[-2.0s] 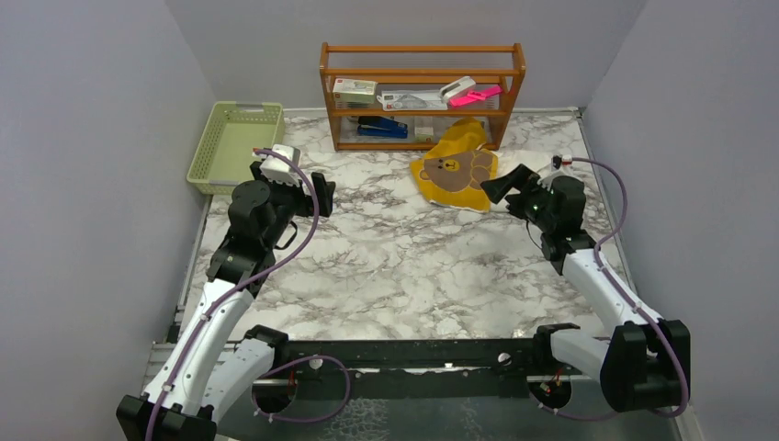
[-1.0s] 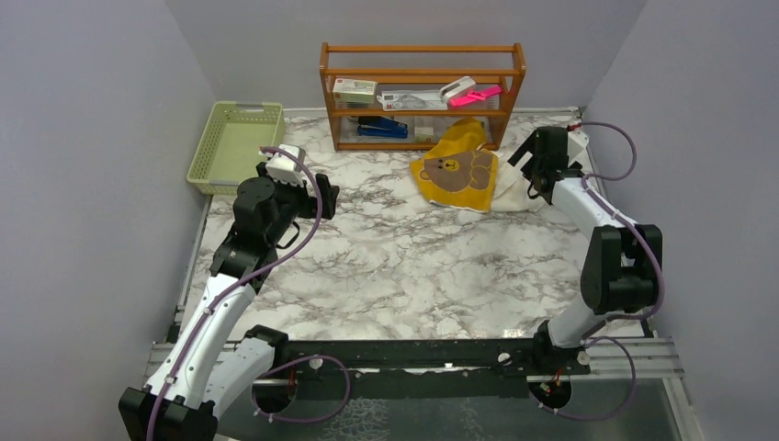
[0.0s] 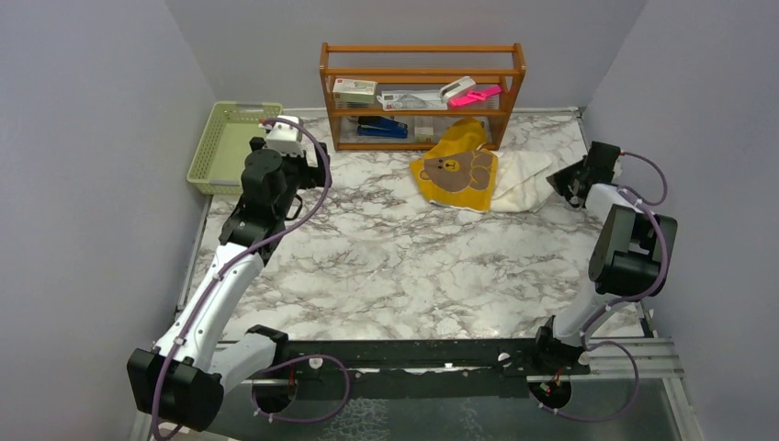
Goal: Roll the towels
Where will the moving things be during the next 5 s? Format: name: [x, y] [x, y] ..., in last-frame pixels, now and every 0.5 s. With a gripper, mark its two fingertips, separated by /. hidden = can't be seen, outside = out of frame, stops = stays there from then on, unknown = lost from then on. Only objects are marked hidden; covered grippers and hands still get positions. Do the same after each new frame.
yellow and brown bear towel: [455, 171] [455, 171] [455, 171] [455, 171] [455, 171] [455, 171] [455, 171] [455, 171] [455, 171] [447, 157] [436, 169]
white towel: [522, 180] [522, 180] [522, 180] [526, 185] [538, 193] [547, 189] [546, 177] stops
robot's left gripper: [288, 153]/[327, 156] [293, 111]/[334, 111] [311, 136]/[346, 132] [323, 134]/[357, 132] [317, 133]/[351, 133] [315, 137]/[349, 137] [316, 137]/[351, 138] [324, 140]/[357, 141] [325, 139]/[358, 140] [303, 129]/[339, 129] [336, 146]/[370, 148]
robot's right gripper: [548, 178]/[549, 179] [552, 121]/[571, 146] [499, 164]/[525, 183] [497, 181]/[524, 200] [526, 197]/[532, 202] [556, 161]/[558, 163] [515, 132]/[542, 151] [475, 167]/[503, 174] [479, 182]/[481, 182] [419, 141]/[428, 140] [432, 151]/[460, 149]

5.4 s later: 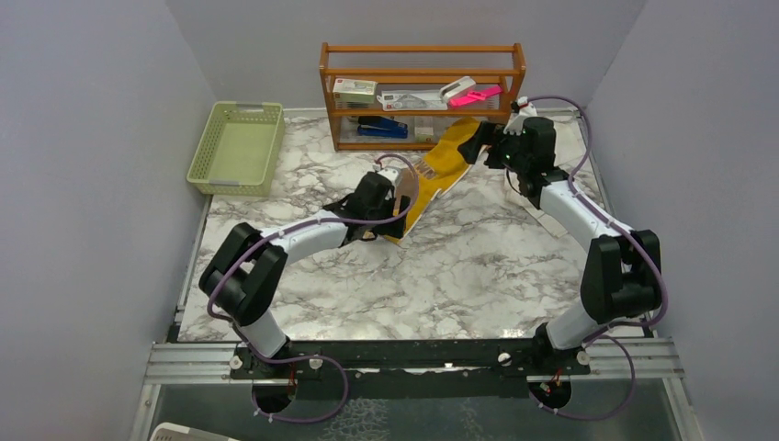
yellow and brown bear towel: [427, 182] [425, 179] [425, 179] [367, 212] [329, 234] [329, 234] [329, 234] [330, 233] [338, 227] [361, 215] [378, 223]
robot's left gripper: [378, 220]/[404, 227] [388, 232]/[409, 239] [394, 230]/[394, 230] [302, 182]/[302, 182] [276, 211]/[276, 211] [271, 211]/[272, 211] [275, 212]/[275, 212] [276, 212]/[276, 212] [277, 211]/[277, 211] [283, 178]/[284, 177] [273, 203]/[273, 203]
robot's right gripper: [458, 148]/[487, 150] [460, 151]/[488, 154] [463, 153]/[491, 156] [464, 155]/[491, 158] [419, 177]/[446, 175] [390, 256]/[411, 243] [375, 269]/[392, 252] [371, 265]/[381, 254] [400, 248]/[401, 247] [464, 164]/[466, 164] [494, 194]/[495, 194]

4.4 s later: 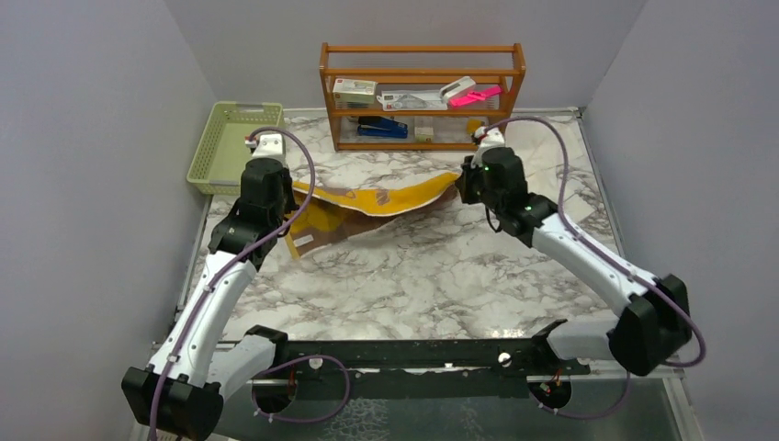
yellow and brown bear towel: [358, 213] [375, 222] [389, 245] [396, 221] [397, 197] [397, 197] [403, 218] stops
robot's left gripper: [283, 188]/[283, 188] [274, 186]/[274, 185] [297, 220]/[297, 220] [317, 182]/[317, 181] [295, 158]/[328, 154] [317, 229]/[344, 218] [313, 251]/[338, 235] [307, 208]/[337, 194] [308, 165]/[328, 167] [305, 188]/[324, 190] [309, 195]/[322, 197]
robot's right gripper: [458, 181]/[460, 181] [485, 180]/[487, 180] [499, 201]/[500, 201] [476, 187]/[478, 188] [455, 154]/[481, 158] [441, 206]/[462, 211] [453, 230]/[473, 236] [456, 214]/[480, 219] [453, 171]/[476, 174] [451, 181]/[473, 183] [451, 184]/[472, 186]

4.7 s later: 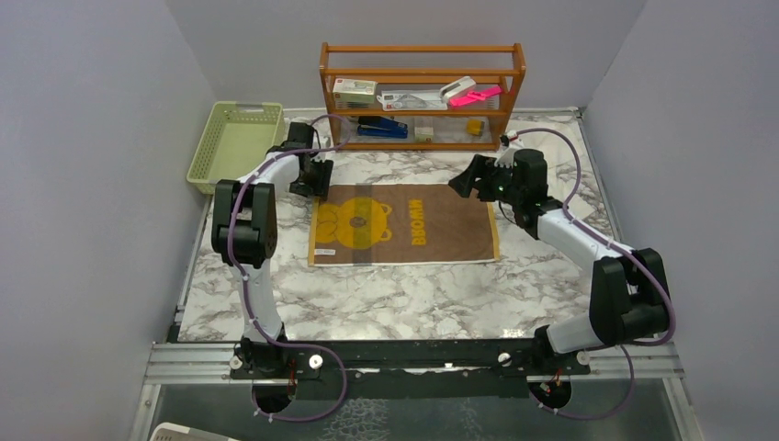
robot's left gripper: [308, 195]/[325, 198] [311, 195]/[319, 196] [308, 192]/[320, 193] [316, 190]/[322, 191] [317, 185]/[327, 186] [323, 188]/[331, 189] [311, 190]/[319, 191] [314, 186]/[314, 186] [311, 176]/[311, 176] [306, 184]/[309, 184] [303, 188]/[314, 188]
robot's right gripper: [451, 182]/[473, 184] [451, 184]/[473, 185] [450, 184]/[471, 186] [448, 185]/[468, 188] [449, 187]/[469, 189] [448, 190]/[468, 192] [446, 194]/[467, 197] [447, 184]/[469, 187] [449, 181]/[472, 184] [463, 171]/[487, 174] [476, 185]/[494, 188]

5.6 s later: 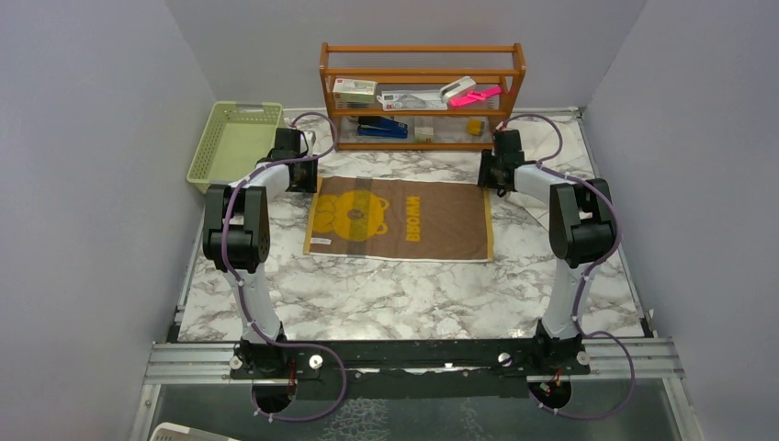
yellow and brown bear towel: [399, 219] [399, 219] [400, 219] [403, 217] [403, 217] [403, 217] [405, 216] [406, 221] [411, 223] [412, 233] [411, 239]
robot's left gripper: [303, 189]/[314, 189] [303, 189]/[314, 189] [302, 189]/[314, 190] [302, 189]/[316, 189] [308, 173]/[323, 174] [322, 179]/[324, 180] [316, 183]/[316, 183] [310, 181]/[310, 181] [312, 198]/[312, 198] [317, 220]/[317, 220] [310, 230]/[317, 228]
robot's right gripper: [482, 182]/[496, 184] [475, 188]/[492, 190] [477, 188]/[492, 188] [481, 184]/[482, 184] [478, 183]/[479, 183] [477, 183]/[478, 183] [480, 180]/[482, 180] [490, 189]/[491, 189] [500, 184]/[501, 184] [504, 208]/[505, 208] [501, 218]/[521, 226]

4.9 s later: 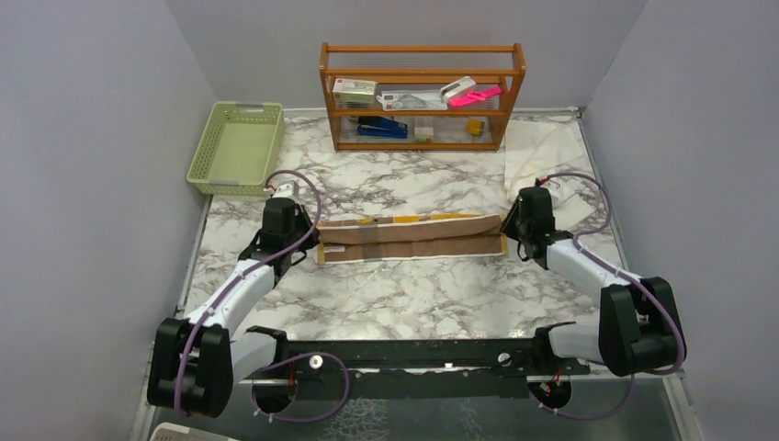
yellow and brown bear towel: [411, 239] [410, 239] [410, 239] [410, 239] [410, 239] [392, 235] [370, 230] [387, 234] [397, 235] stops
robot's left gripper: [315, 231]/[317, 231] [295, 210]/[319, 206] [323, 212]/[340, 211] [303, 232]/[320, 229] [320, 251]/[329, 247] [303, 240]/[303, 240] [305, 226]/[306, 226] [383, 218]/[383, 218] [410, 233]/[410, 233] [420, 238]/[420, 238] [430, 238]/[443, 240]
robot's right gripper: [505, 221]/[515, 225] [496, 195]/[524, 205] [440, 205]/[466, 204] [439, 218]/[464, 214] [436, 214]/[461, 209] [436, 217]/[460, 212] [440, 218]/[466, 215] [449, 218]/[478, 217] [468, 208]/[501, 212] [471, 213]/[504, 217] [471, 215]/[505, 220]

